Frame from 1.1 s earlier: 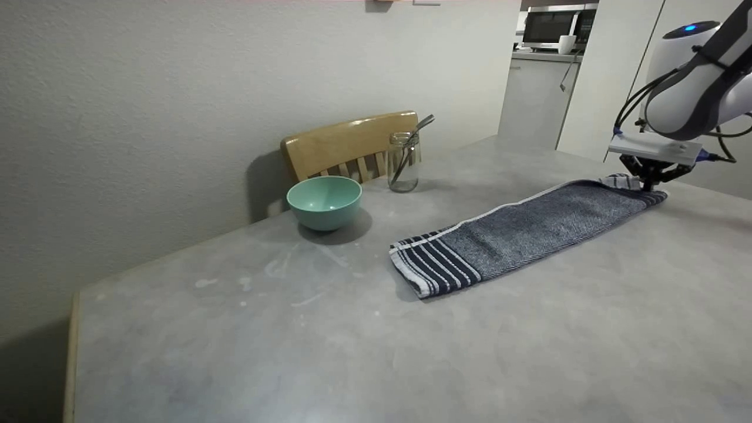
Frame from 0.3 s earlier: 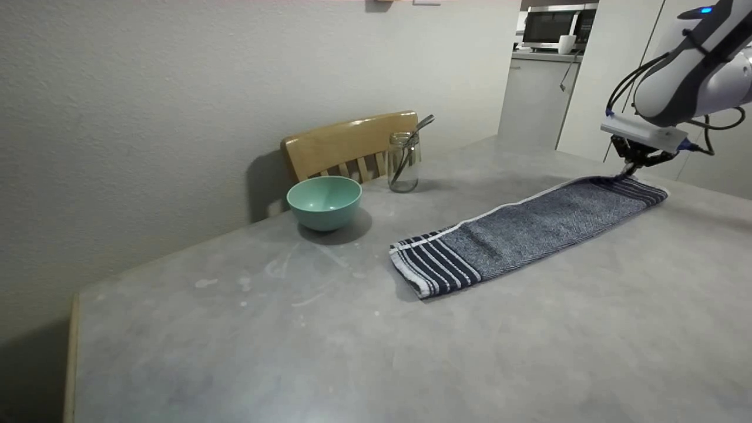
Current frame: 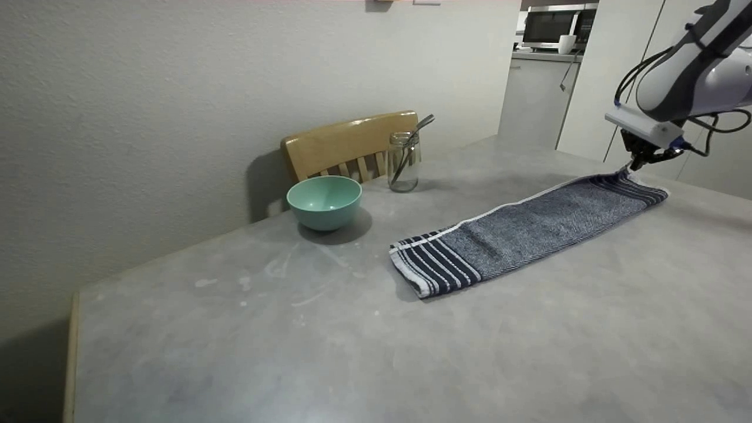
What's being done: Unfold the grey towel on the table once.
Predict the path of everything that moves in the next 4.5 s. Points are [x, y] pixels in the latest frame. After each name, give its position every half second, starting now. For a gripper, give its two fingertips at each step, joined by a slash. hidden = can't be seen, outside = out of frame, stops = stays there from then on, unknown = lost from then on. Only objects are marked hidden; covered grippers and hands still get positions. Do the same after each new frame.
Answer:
gripper: [635, 168]/[635, 168] [642, 168]/[641, 168] [645, 180]/[644, 180] [618, 169]/[618, 169] [611, 162]/[610, 162] [619, 170]/[619, 170] [627, 178]/[626, 178] [636, 155]/[636, 155] [635, 144]/[635, 144] [661, 110]/[661, 110]

